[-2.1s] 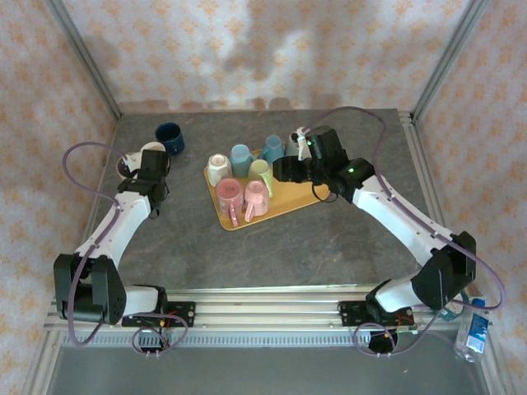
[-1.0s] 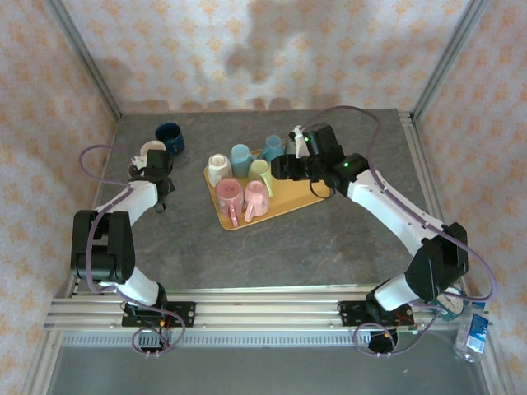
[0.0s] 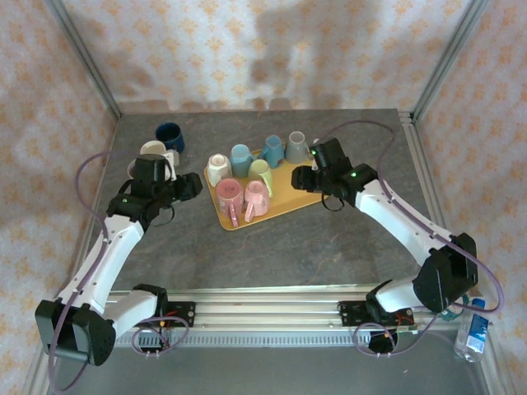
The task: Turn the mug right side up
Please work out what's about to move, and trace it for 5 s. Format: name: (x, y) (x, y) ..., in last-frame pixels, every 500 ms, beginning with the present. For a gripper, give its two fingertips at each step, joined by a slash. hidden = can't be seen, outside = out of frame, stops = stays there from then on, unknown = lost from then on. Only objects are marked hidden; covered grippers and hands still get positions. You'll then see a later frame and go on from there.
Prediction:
grey mug: (297, 148) (297, 148) (297, 148) (297, 148) (297, 148) (296, 146) (296, 146) (296, 146) (297, 149) (294, 125) (278, 117)
robot's left gripper: (183, 185)/(197, 181) (209, 181)/(221, 180) (219, 178)/(230, 178) (221, 178)/(232, 178) (221, 178)/(231, 178) (221, 179)/(231, 179) (221, 178)/(231, 178) (221, 179)/(231, 179) (221, 176)/(231, 175) (223, 170)/(231, 166) (249, 166)/(253, 160)
robot's right gripper: (297, 178)/(312, 180) (321, 154)/(334, 151) (309, 151)/(318, 143) (307, 158)/(311, 149) (304, 154)/(307, 148) (303, 157)/(306, 152) (303, 155)/(307, 149) (305, 153)/(306, 151) (307, 156)/(309, 154) (301, 139)/(304, 137) (280, 135)/(282, 134)

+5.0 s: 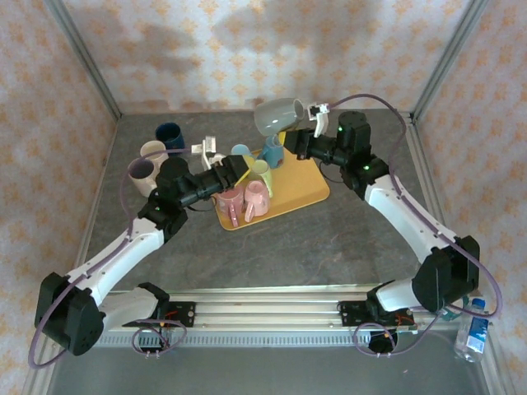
grey mug: (278, 117) (272, 117) (271, 114) (269, 114) (267, 114) (266, 114) (265, 114) (243, 124) (211, 149) (176, 173) (142, 188)
robot's left gripper: (249, 166)/(253, 160) (254, 147)/(255, 140) (257, 144)/(257, 138) (257, 139)/(257, 134) (257, 138)/(257, 133) (256, 136)/(256, 135) (253, 133)/(253, 132) (237, 137)/(237, 137) (204, 162)/(205, 162) (168, 183)/(169, 183) (138, 196)/(139, 196)
robot's right gripper: (281, 135)/(282, 134) (270, 137)/(272, 137) (268, 134)/(269, 134) (265, 136)/(265, 136) (262, 136)/(263, 136) (261, 134)/(262, 135) (259, 137)/(263, 140) (265, 145)/(273, 148) (283, 160)/(296, 160) (288, 166)/(302, 166) (287, 172)/(302, 171)

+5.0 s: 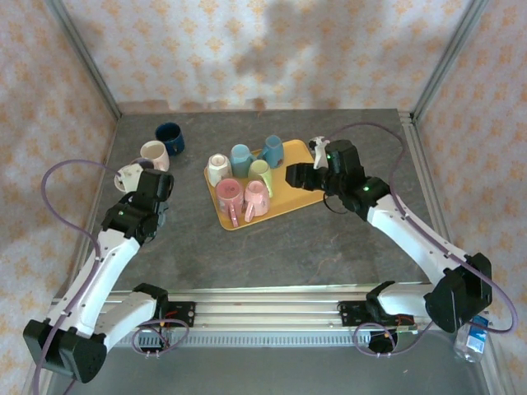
grey mug: (142, 188) (133, 198) (134, 200) stops
robot's left gripper: (137, 196)/(139, 196) (137, 208)/(138, 207) (140, 207)/(141, 207) (142, 209)/(143, 208) (138, 210)/(148, 204) (138, 207)/(151, 197) (186, 178)/(200, 174) (220, 187)/(232, 187) (224, 203)/(236, 202) (201, 199)/(213, 196) (203, 202)/(215, 200)
robot's right gripper: (287, 171)/(302, 171) (286, 173)/(299, 172) (279, 175)/(291, 174) (278, 174)/(291, 173) (278, 174)/(291, 173) (280, 173)/(293, 172) (289, 167)/(302, 169) (288, 179)/(301, 181) (286, 188)/(299, 191) (251, 205)/(265, 209) (245, 202)/(259, 207)

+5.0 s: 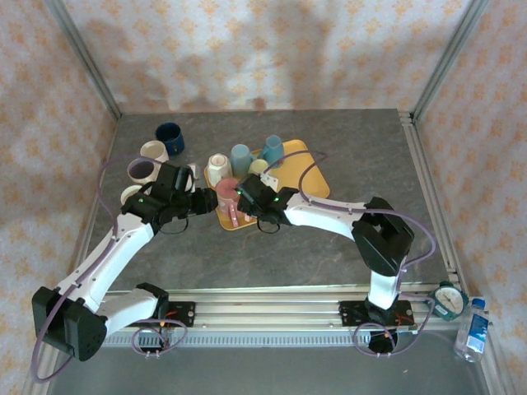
light pink mug: (256, 199) (258, 199) (259, 199) (259, 199) hidden hidden (271, 162) (269, 148) (267, 130) (267, 118) (266, 116)
robot's left gripper: (203, 202)/(215, 200) (204, 202)/(215, 200) (204, 202)/(215, 200) (204, 204)/(215, 201) (204, 204)/(215, 201) (204, 203)/(215, 201) (209, 193)/(219, 189) (224, 178)/(230, 171) (239, 159)/(239, 151) (248, 145)/(247, 138) (248, 150)/(250, 142)
robot's right gripper: (245, 202)/(259, 207) (255, 205)/(265, 208) (261, 207)/(270, 207) (264, 207)/(271, 207) (265, 209)/(269, 208) (266, 208)/(269, 207) (272, 182)/(276, 182) (274, 162)/(277, 162) (266, 141)/(268, 142) (263, 134)/(264, 135) (262, 134)/(263, 135)

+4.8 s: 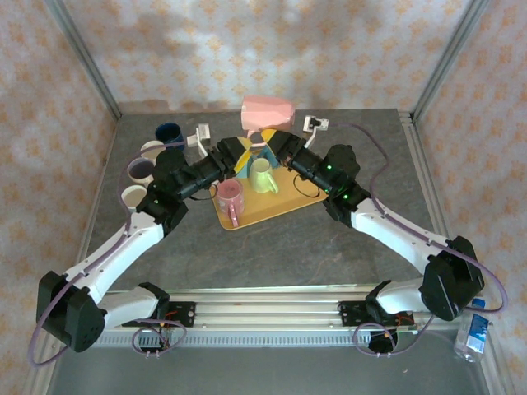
light pink mug: (268, 115) (263, 118) (259, 118) (258, 118) (252, 121) (222, 139) (186, 161) (171, 168) (184, 165) stops
robot's left gripper: (249, 151)/(250, 143) (250, 146)/(251, 139) (251, 141)/(252, 135) (250, 136)/(250, 135) (244, 137)/(245, 136) (216, 153)/(218, 152) (175, 183)/(179, 182) (171, 182)/(175, 181) (185, 177)/(188, 177) (184, 172)/(187, 172) (181, 173)/(184, 172)
robot's right gripper: (264, 133)/(264, 134) (259, 137)/(259, 138) (257, 135)/(257, 136) (256, 136)/(256, 137) (259, 136)/(260, 143) (280, 156)/(293, 160) (293, 174)/(311, 174) (285, 173)/(303, 173) (284, 175)/(301, 175) stops

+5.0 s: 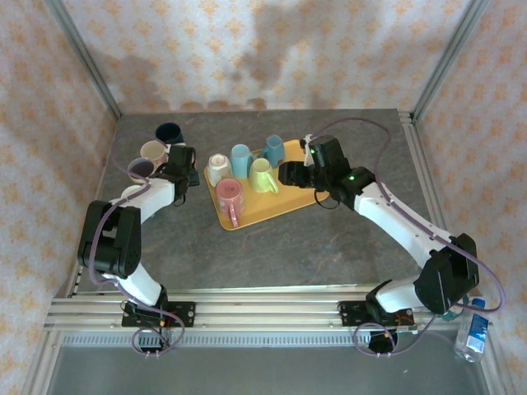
light green mug: (262, 176) (262, 176) (262, 176) (262, 176) (262, 176) (262, 176) (264, 177) (270, 160) (268, 142) (265, 129) (265, 122)
robot's left gripper: (181, 173)/(184, 172) (177, 169)/(190, 167) (189, 173)/(202, 169) (204, 182)/(216, 179) (206, 186)/(218, 183) (207, 185)/(218, 182) (207, 185)/(219, 181) (207, 179)/(218, 174) (223, 171)/(229, 164) (239, 151)/(240, 144) (241, 151)/(242, 142)
robot's right gripper: (282, 172)/(298, 172) (283, 172)/(300, 172) (284, 176)/(300, 171) (274, 176)/(286, 171) (270, 180)/(280, 175) (268, 185)/(276, 180) (270, 185)/(272, 183) (281, 178)/(283, 176) (271, 160)/(274, 159) (262, 147)/(263, 147) (261, 139)/(262, 139)

